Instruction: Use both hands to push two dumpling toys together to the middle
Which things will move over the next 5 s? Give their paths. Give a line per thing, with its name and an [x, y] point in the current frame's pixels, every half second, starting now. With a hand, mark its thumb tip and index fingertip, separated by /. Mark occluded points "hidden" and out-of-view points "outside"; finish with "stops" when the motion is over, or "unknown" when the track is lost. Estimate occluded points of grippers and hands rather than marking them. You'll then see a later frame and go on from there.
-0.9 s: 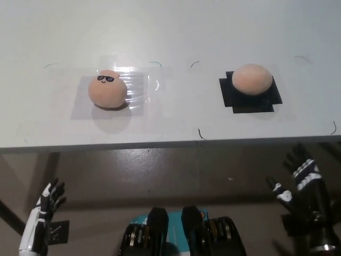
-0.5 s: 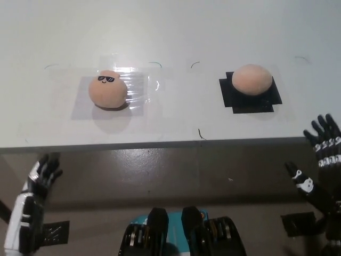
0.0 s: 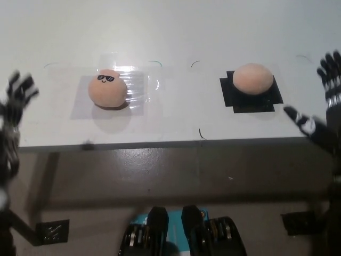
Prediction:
dumpling toy with sunglasses: [107, 89] [107, 89] [107, 89] [107, 89] [108, 89] [112, 89] [121, 92] [144, 94] [156, 95] [161, 97] [160, 98]
plain peach dumpling toy: [253, 78] [253, 78] [253, 78] [253, 78] [251, 77] [238, 70] [239, 73] [213, 78] [194, 82] [191, 84] [197, 83]
left hand: [1, 106]/[17, 72] [6, 30]/[22, 6] [40, 17]/[49, 10] [64, 31]/[71, 30] [75, 40]/[82, 39] [89, 55]/[97, 51] [98, 61]/[106, 58] [125, 65]/[132, 59] [140, 61]/[144, 57] [148, 58]/[152, 54] [120, 52]/[130, 42]
right hand: [285, 108]/[319, 70] [285, 41]/[327, 2] [271, 25]/[305, 1] [256, 30]/[290, 9] [246, 43]/[278, 24] [234, 68]/[263, 52] [232, 68]/[261, 53] [205, 73]/[233, 57] [187, 75]/[213, 60] [182, 74]/[207, 61] [202, 55]/[229, 37]

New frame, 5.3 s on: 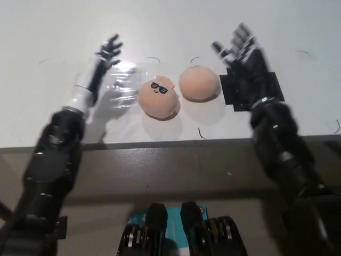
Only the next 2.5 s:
left hand: [103, 49]/[117, 35] [77, 36]/[96, 22] [61, 98]/[90, 69] [16, 163]/[45, 133] [22, 196]/[52, 170] [38, 195]/[60, 178]
right hand: [214, 44]/[242, 23] [262, 35]/[298, 0] [305, 110]/[335, 68] [316, 179]/[334, 138] [281, 201]/[302, 156] [273, 202]/[295, 170]

